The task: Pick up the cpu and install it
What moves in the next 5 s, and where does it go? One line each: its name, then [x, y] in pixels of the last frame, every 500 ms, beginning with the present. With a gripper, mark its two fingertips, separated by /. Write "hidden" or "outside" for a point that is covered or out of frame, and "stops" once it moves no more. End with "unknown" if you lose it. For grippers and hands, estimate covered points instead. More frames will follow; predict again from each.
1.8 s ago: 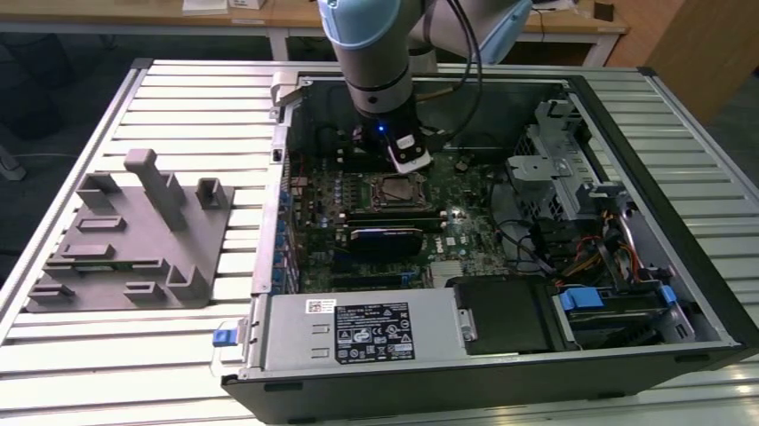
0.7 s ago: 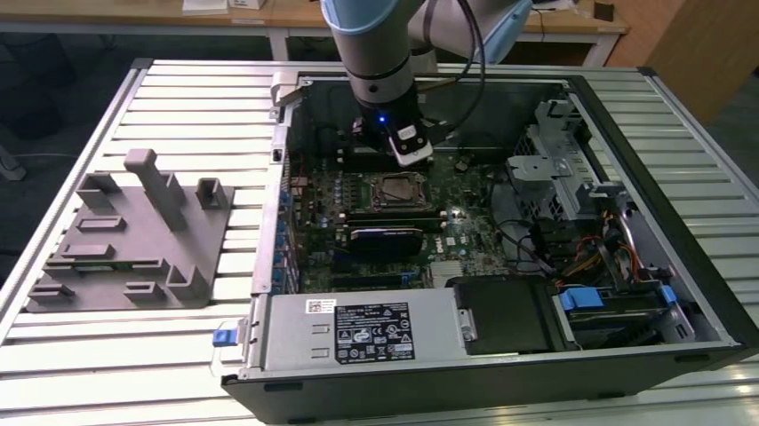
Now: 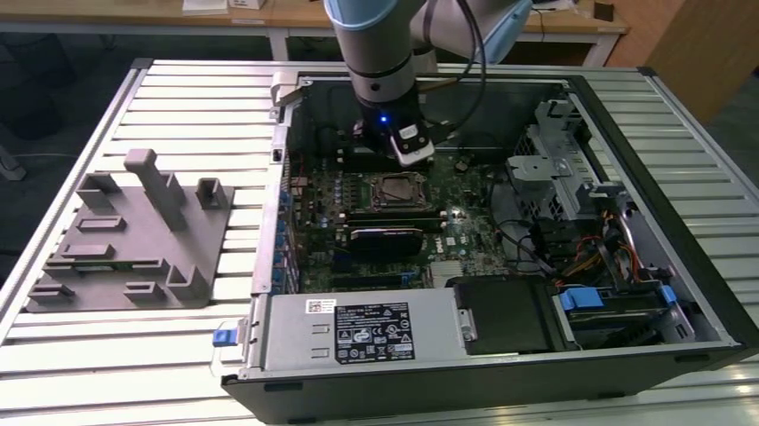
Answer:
gripper: [403, 164]/[402, 164] [403, 169]/[402, 169] [402, 175]/[402, 175] [402, 180]/[402, 180] stops

